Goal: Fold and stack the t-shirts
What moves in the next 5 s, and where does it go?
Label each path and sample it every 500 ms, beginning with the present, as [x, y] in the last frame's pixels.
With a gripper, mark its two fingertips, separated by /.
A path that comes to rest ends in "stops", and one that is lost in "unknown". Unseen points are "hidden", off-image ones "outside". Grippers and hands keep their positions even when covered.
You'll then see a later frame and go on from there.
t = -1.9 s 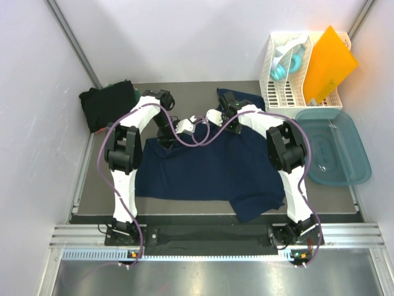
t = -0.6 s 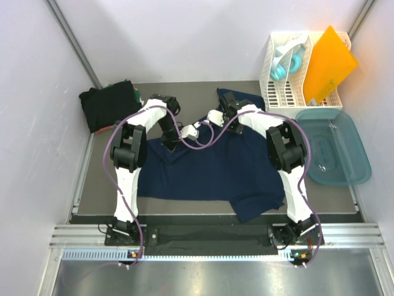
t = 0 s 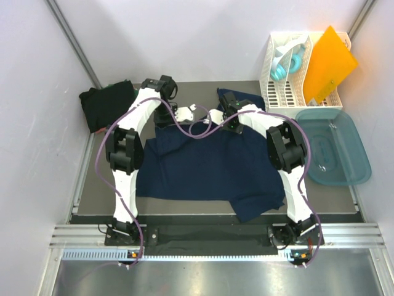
navy blue t-shirt: [217, 160] [215, 157] [214, 154] [214, 153] [214, 153] [214, 153] [214, 153] [214, 153] [214, 153] [213, 152] [213, 150]
robot's left gripper: [162, 129]/[162, 129] [154, 103]/[154, 103] [153, 93]/[153, 93] [150, 94]/[150, 94] [144, 87]/[144, 104] [143, 70]/[148, 88] [146, 112]/[147, 127] [148, 143]/[148, 143] [148, 154]/[148, 154] [143, 160]/[143, 160] [139, 167]/[139, 167]
robot's right gripper: [237, 132]/[237, 131] [237, 132]/[237, 131] [237, 132]/[237, 132] [237, 132]/[237, 132] [237, 133]/[238, 131] [237, 130]/[237, 129] [237, 88]/[237, 88] [235, 92]/[236, 92] [227, 105]/[227, 104] [226, 104]/[226, 103] [231, 100]/[231, 100]

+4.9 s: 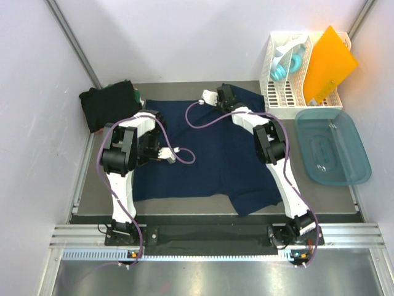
robot's left gripper: [139, 167]/[139, 167] [137, 162]/[137, 163] [135, 133]/[138, 148] [140, 143]/[140, 143] [139, 128]/[139, 128] [140, 123]/[140, 123] [158, 111]/[158, 111] [159, 112]/[159, 112] [151, 106]/[151, 106] [148, 105]/[148, 105] [140, 102]/[143, 109]
robot's right gripper: [230, 101]/[230, 100] [234, 106]/[239, 94] [248, 116]/[256, 98] [260, 158]/[260, 157] [261, 170]/[261, 169] [262, 171]/[262, 171] [262, 171]/[262, 170] [262, 171]/[262, 170] [262, 171]/[262, 170] [262, 171]/[262, 170] [261, 172]/[264, 159]

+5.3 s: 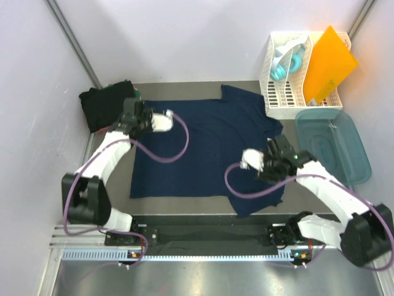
robot's left gripper: [139, 115]/[141, 123] [144, 153]/[143, 162] [143, 155]/[143, 163] [143, 155]/[142, 163] [142, 161]/[142, 167] [143, 161]/[141, 166] [141, 166]/[141, 169] [140, 178]/[138, 188] [138, 194]/[136, 204] [134, 191]/[134, 191] [137, 172]/[137, 172]
robot's right gripper: [270, 178]/[273, 164] [283, 205]/[282, 192] [281, 205]/[278, 194] [277, 199]/[277, 199] [281, 188]/[280, 187] [283, 187]/[282, 186] [282, 186]/[282, 185] [278, 178]/[278, 177] [276, 177]/[276, 176] [277, 176]/[277, 175] [282, 173]/[282, 172]

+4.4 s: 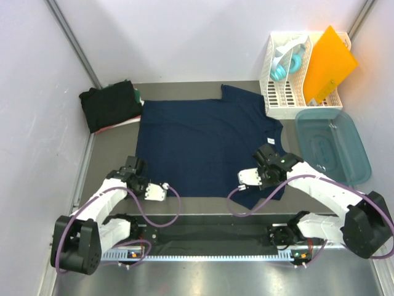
navy blue t-shirt: [212, 148] [212, 145] [212, 142] [212, 138] [212, 135] [212, 133] stops
robot's left gripper: [134, 193]/[134, 193] [138, 172]/[138, 172] [133, 173]/[133, 173] [134, 155]/[134, 155] [135, 151]/[135, 151] [136, 147]/[136, 147] [137, 145]/[137, 145] [137, 141]/[137, 141] [136, 137]/[137, 147] [130, 127]/[133, 145] [134, 110]/[139, 129]
robot's right gripper: [276, 176]/[276, 176] [280, 172]/[280, 171] [291, 174]/[291, 173] [288, 155]/[288, 154] [279, 137]/[279, 137] [276, 130]/[276, 129] [273, 123]/[273, 122] [271, 118]/[271, 117] [270, 119]/[270, 108] [269, 113]/[272, 100] [256, 135]/[257, 128]

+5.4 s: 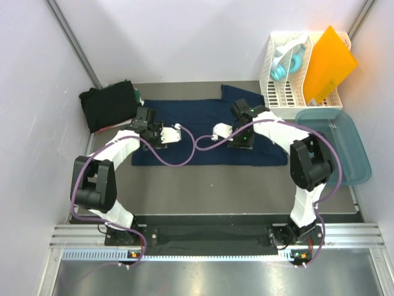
navy blue t-shirt: [212, 130] [212, 130] [212, 130] [212, 130] [212, 130] [212, 130] [212, 130] [212, 130] [212, 130] [213, 132] [217, 138]
robot's left gripper: [151, 131]/[152, 144] [151, 133]/[153, 145] [152, 134]/[154, 147] [153, 136]/[154, 148] [155, 136]/[156, 149] [155, 138]/[156, 151] [154, 139]/[155, 154] [149, 157]/[146, 176] [148, 144]/[146, 162] [145, 153]/[143, 164] [137, 176]/[134, 183]
robot's right gripper: [244, 149]/[244, 143] [240, 150]/[240, 145] [240, 147]/[240, 142] [239, 142]/[239, 141] [233, 122]/[233, 121] [224, 117]/[224, 109] [252, 134]/[254, 125] [263, 173]/[262, 161] [255, 165]/[255, 154] [255, 157]/[255, 156] [269, 179]/[269, 179]

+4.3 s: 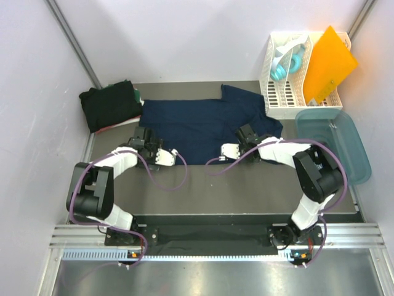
navy blue t-shirt: [212, 130] [215, 136] [219, 143] [222, 147] [222, 148] [222, 148] [221, 148] [221, 148] [215, 152] [208, 158] [206, 160]
robot's left gripper: [148, 145]/[146, 162] [137, 169]/[135, 177] [139, 177]/[133, 192] [141, 159]/[137, 179] [147, 168]/[140, 188] [151, 172]/[145, 189] [150, 167]/[146, 180] [148, 171]/[148, 171] [134, 192]/[134, 192] [129, 195]/[117, 209] [126, 149]/[123, 167]
robot's right gripper: [254, 157]/[254, 155] [263, 172]/[263, 171] [275, 190]/[269, 176] [261, 169]/[258, 153] [254, 141]/[255, 126] [252, 136]/[253, 121] [251, 132]/[252, 116] [254, 129]/[256, 114] [259, 126]/[260, 111] [263, 132]/[264, 117] [277, 157]/[276, 150]

